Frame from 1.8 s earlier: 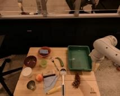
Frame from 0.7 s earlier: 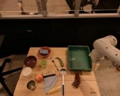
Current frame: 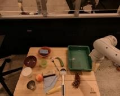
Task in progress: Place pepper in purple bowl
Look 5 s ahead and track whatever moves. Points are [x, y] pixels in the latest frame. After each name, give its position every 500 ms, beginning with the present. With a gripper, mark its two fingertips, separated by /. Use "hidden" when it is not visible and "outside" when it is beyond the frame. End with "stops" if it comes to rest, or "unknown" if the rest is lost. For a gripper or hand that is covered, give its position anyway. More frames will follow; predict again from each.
robot's right gripper: [93, 70]/[89, 57] [93, 70]/[89, 57] [93, 70]/[89, 57] [93, 70]/[89, 57] [87, 71]/[84, 57] [80, 72]/[78, 58] [78, 73]/[76, 59] [77, 73]/[76, 59] [69, 74]/[69, 60] [64, 73]/[65, 60] [60, 72]/[62, 60]

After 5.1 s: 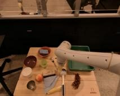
robot's right gripper: [59, 72]/[61, 60] [57, 70]/[59, 58] [58, 69]/[61, 57] [58, 68]/[61, 58] [58, 67]/[61, 57] [58, 67]/[62, 57] [59, 68]/[63, 58] [60, 68]/[63, 59] [60, 69]/[63, 60] stops

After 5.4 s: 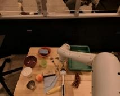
green chili pepper: [60, 61] [57, 62] [57, 63] [57, 63] [56, 61] [54, 59] [50, 59] [45, 59] [41, 59] [40, 59] [40, 59]
robot's right gripper: [61, 66]/[62, 62] [61, 64]/[61, 64] [61, 64]/[61, 64] [61, 64]/[62, 64] [61, 64]/[62, 63] [59, 60]/[59, 60] [56, 60]/[56, 59] [51, 59]/[51, 59] [46, 59]/[46, 58] stops

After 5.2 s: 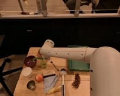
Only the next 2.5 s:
green chili pepper: [40, 59] [36, 58] [32, 58] [29, 57] [30, 57] [31, 57]
robot's right gripper: [46, 59]/[46, 58] [43, 58]/[43, 57] [39, 57]/[39, 56] [37, 57]/[37, 57] [37, 57]/[37, 56] [38, 57]/[38, 56]

